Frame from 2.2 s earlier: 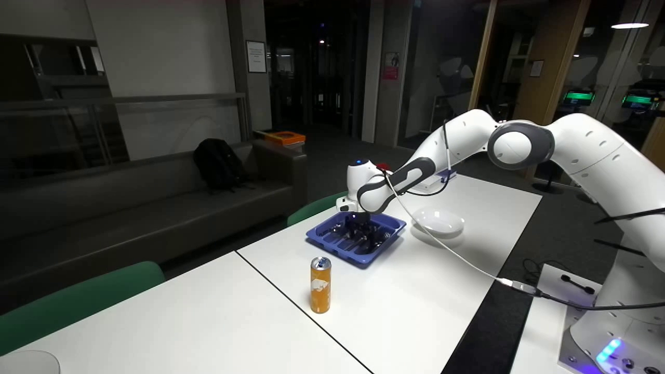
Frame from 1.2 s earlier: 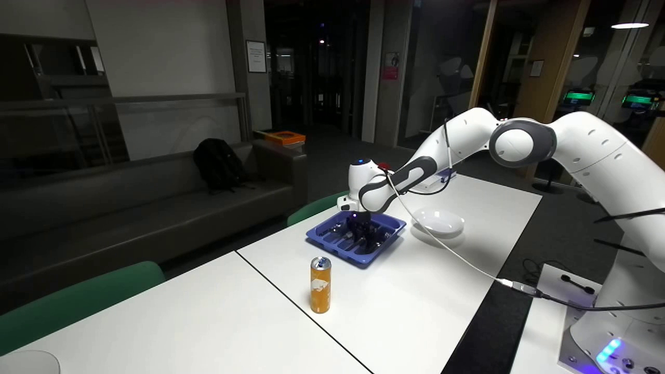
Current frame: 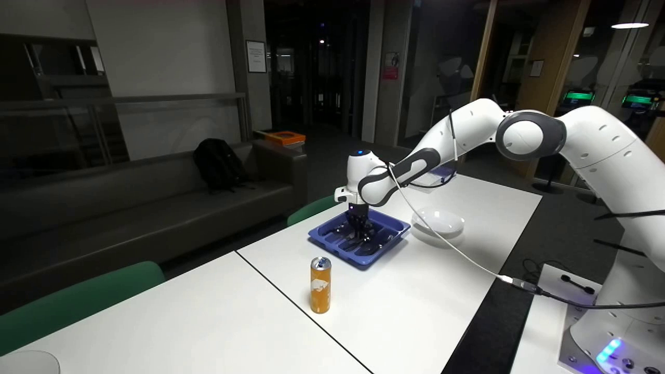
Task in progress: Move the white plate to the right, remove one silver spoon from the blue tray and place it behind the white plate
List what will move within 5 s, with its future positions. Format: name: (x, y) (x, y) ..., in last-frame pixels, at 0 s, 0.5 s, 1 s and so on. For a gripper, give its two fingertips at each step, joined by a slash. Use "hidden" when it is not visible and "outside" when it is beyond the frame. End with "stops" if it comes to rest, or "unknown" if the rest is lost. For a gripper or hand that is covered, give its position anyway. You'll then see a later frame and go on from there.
gripper: (356, 236)/(360, 238) (352, 220)/(355, 223) (356, 219)/(362, 224) (358, 221)/(372, 232) (359, 228)/(372, 238) (359, 233)/(373, 243) (358, 235)/(371, 245) (355, 237)/(368, 247) (357, 242)/(363, 246) (359, 243)/(361, 244) (351, 230)/(353, 231)

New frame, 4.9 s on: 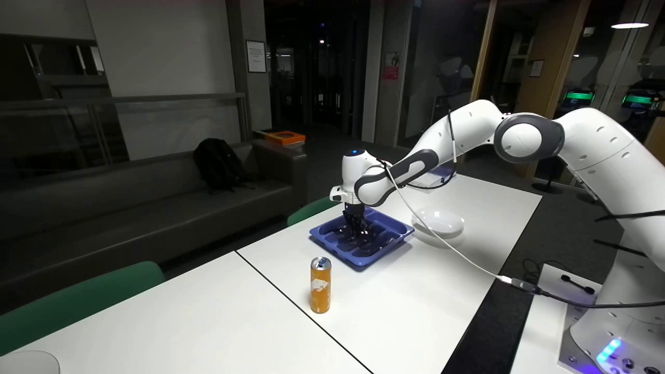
silver spoon: (357, 232) (359, 216) (380, 204) (396, 198) (407, 196) (417, 196) (420, 198) (420, 198) (418, 195) (419, 193) (420, 190)
gripper: (354, 236)/(356, 237) (353, 216)/(355, 217) (379, 204)/(382, 205) (390, 200)/(392, 201) (402, 198)/(404, 200) (413, 197)/(414, 199) (415, 200)/(417, 202) (415, 200)/(417, 202) (413, 197)/(415, 199) (418, 191)/(421, 192) (418, 193)/(420, 193)

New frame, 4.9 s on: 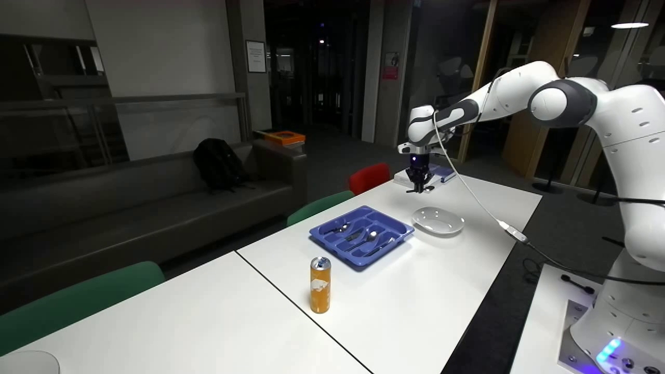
silver spoon: (421, 190) (418, 190) (418, 190) (414, 188) (411, 185) (409, 189) (408, 194) (406, 199) (408, 200) (408, 203) (408, 207)
gripper: (418, 192)/(421, 193) (415, 193)/(418, 193) (415, 193)/(418, 194) (414, 197)/(417, 198) (407, 189)/(410, 190) (407, 187)/(410, 188) (405, 198)/(408, 199) (404, 201)/(406, 202) (405, 202)/(408, 203) stops

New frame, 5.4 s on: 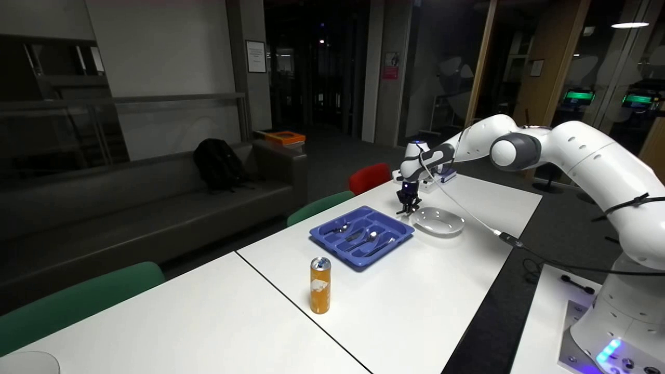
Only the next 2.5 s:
gripper: (406, 212)/(408, 213) (405, 212)/(408, 214) (401, 210)/(413, 215) (398, 204)/(413, 211) (395, 193)/(410, 201) (399, 178)/(412, 187)

